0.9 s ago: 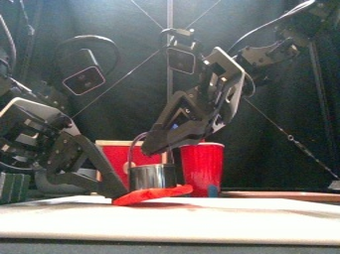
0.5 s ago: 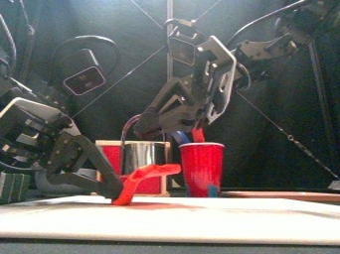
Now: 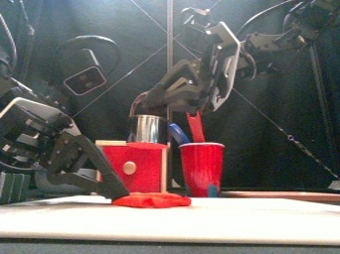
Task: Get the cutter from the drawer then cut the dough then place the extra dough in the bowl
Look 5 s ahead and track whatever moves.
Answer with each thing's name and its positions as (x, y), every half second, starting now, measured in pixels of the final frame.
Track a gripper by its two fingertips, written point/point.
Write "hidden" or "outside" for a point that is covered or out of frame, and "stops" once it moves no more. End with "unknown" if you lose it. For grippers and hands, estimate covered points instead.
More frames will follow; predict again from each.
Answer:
round metal cutter with handle: (149, 124) (219, 169) (231, 178) (234, 180) (234, 180) (234, 180) (234, 180) (234, 180) (233, 180) (233, 180) (228, 180)
red dough: (152, 200) (152, 200) (151, 189) (146, 190) (140, 195) (133, 195) (122, 181) (111, 166) (91, 156) (69, 147) (65, 147)
left gripper: (122, 199)/(129, 195) (123, 198)/(130, 194) (131, 166)/(137, 162) (136, 171)/(143, 168) (141, 186)/(148, 183) (142, 192)/(150, 189) (129, 167)/(135, 164) (116, 142)/(121, 138) (96, 132)/(101, 129) (74, 127)/(78, 124) (69, 130)/(73, 126)
right gripper: (137, 109)/(141, 114) (205, 147)/(209, 153) (218, 169)/(223, 173) (220, 174)/(226, 177) (220, 174)/(226, 177) (219, 174)/(226, 177) (219, 175)/(226, 177) (219, 175)/(225, 178) (219, 175)/(225, 178) (218, 175)/(225, 178) (214, 176)/(220, 178)

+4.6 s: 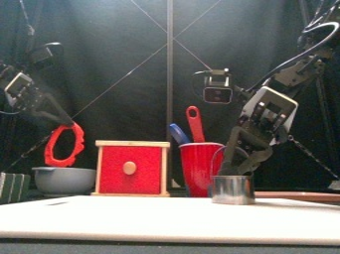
round metal cutter with handle: (233, 180) (227, 180) (222, 180) (218, 180) (216, 180) (213, 180) (212, 180) stops
red dough: (65, 145) (65, 148) (64, 150) (65, 152) (65, 152) (66, 153) (66, 154) stops
left gripper: (70, 126)/(73, 124) (68, 131)/(73, 126) (67, 136)/(72, 129) (66, 139)/(72, 131) (65, 140)/(73, 131) (64, 141)/(74, 132) (62, 143)/(74, 133) (60, 146)/(72, 136) (58, 148)/(72, 137) (60, 146)/(73, 135) (61, 145)/(74, 135)
right gripper: (218, 176)/(225, 178) (213, 176)/(219, 178) (207, 176)/(214, 178) (203, 175)/(209, 178) (200, 175)/(207, 178) (198, 175)/(205, 177) (197, 174)/(204, 177) stops

